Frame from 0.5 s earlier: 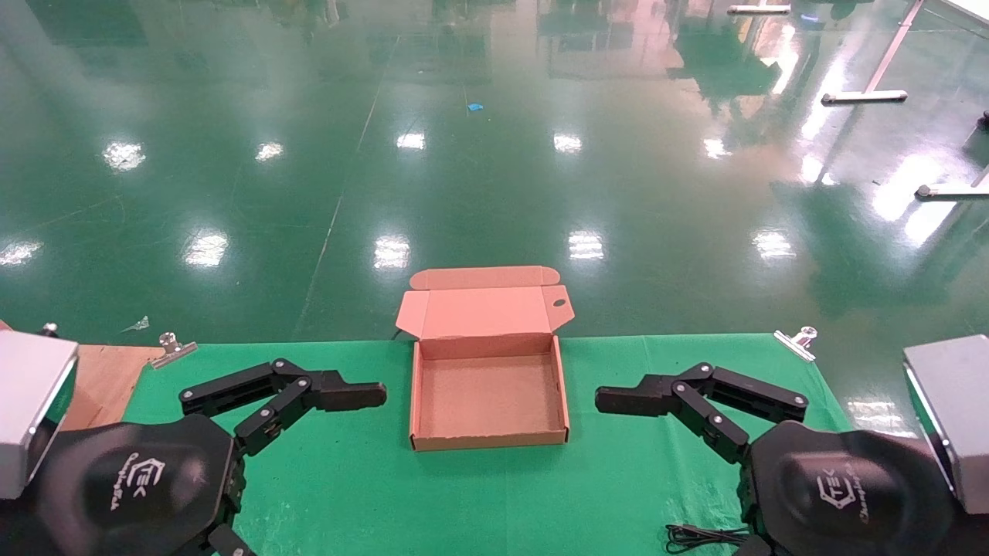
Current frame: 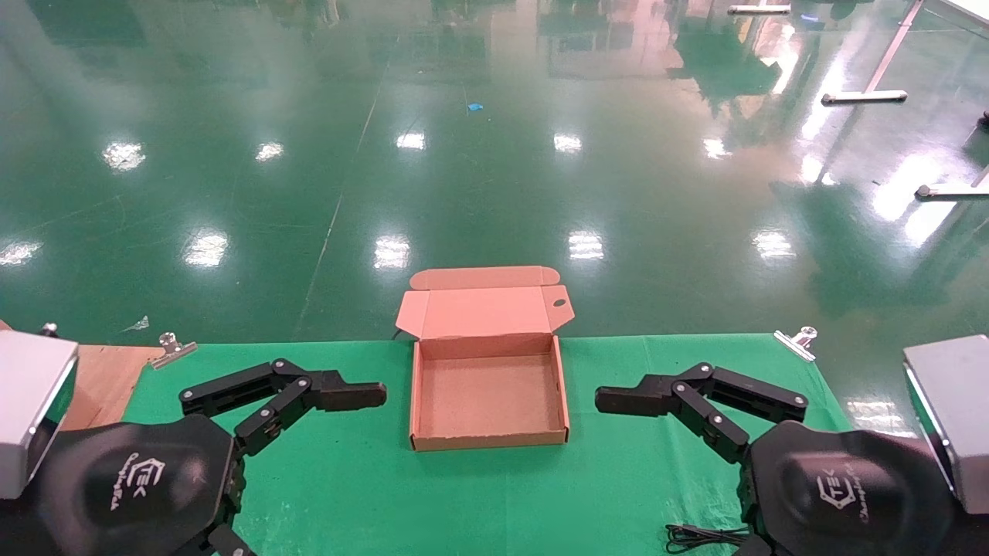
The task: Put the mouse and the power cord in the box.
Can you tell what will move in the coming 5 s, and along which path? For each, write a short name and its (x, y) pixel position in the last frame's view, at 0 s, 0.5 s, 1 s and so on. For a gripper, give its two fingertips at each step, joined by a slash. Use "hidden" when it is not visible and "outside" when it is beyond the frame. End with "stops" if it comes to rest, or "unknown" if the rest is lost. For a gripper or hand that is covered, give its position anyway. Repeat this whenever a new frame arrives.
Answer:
robot's left gripper: (366, 554)/(369, 412) (365, 554)/(369, 413) outside/(364, 450) outside/(277, 503) outside/(237, 541) outside/(232, 553) outside outside outside outside (267, 416)/(270, 404)
robot's right gripper: outside/(606, 440) outside/(606, 441) outside/(614, 521) outside/(703, 522) outside/(707, 512) outside/(701, 499) outside/(709, 495) outside/(715, 505) (723, 549)/(714, 523) (709, 518)/(707, 511) (663, 401)/(661, 396)

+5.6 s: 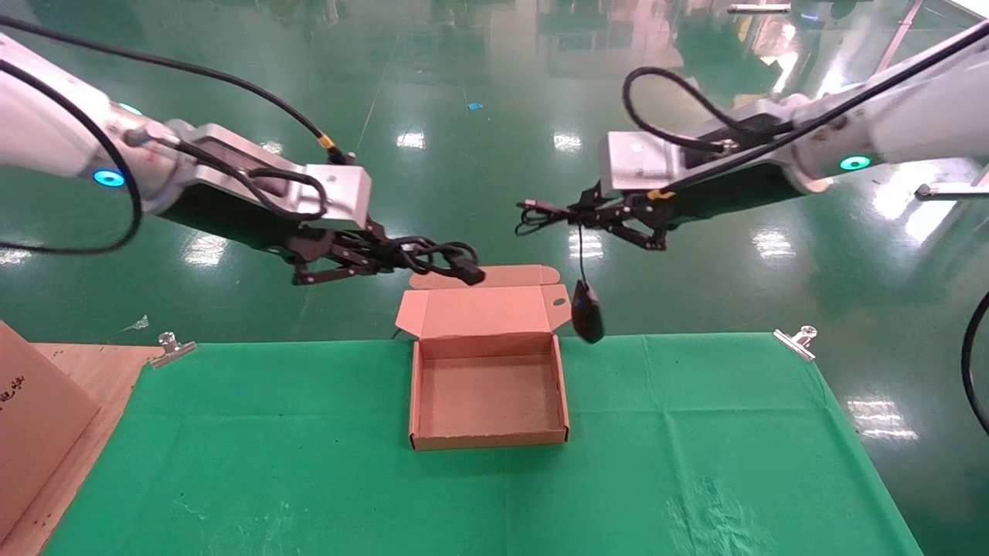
black wired mouse: (586, 310) (559, 322) (544, 375) (550, 371) (537, 365) (508, 382) (502, 400) (518, 408) stops
bundled black power cord: (417, 256) (464, 273) (491, 323) (499, 369) (498, 379) stops
robot's left gripper: (369, 283)/(372, 271) (433, 271)/(435, 261) (477, 331)/(478, 321) (490, 358)/(491, 346) (488, 352)/(489, 327) (453, 345)/(446, 294) (403, 339)/(391, 277) (403, 340)/(391, 276) (416, 347)/(399, 280) (423, 363)/(401, 288) (413, 402)/(393, 312)
robot's right gripper: (587, 255)/(586, 249) (556, 258)/(556, 253) (555, 287)/(555, 281) (558, 298)/(557, 293) (533, 302)/(532, 297) (494, 316)/(493, 311) (492, 351)/(492, 346) (496, 356)/(495, 345) (486, 380)/(488, 349) (488, 407)/(502, 348) (515, 434)/(536, 355)

